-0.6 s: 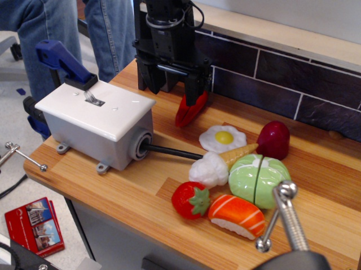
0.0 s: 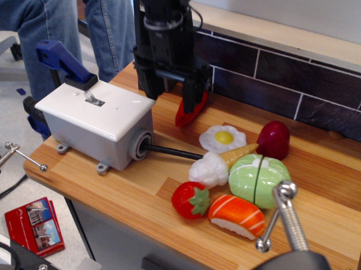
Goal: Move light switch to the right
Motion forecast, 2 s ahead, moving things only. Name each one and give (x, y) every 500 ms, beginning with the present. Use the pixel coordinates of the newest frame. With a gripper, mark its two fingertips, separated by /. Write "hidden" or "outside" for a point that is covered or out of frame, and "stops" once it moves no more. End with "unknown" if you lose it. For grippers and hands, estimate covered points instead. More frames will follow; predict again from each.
black robot gripper: (153, 99)/(189, 113) (115, 89)/(148, 102) (81, 96)/(111, 110) (67, 100)/(95, 115) (72, 102)/(101, 118)

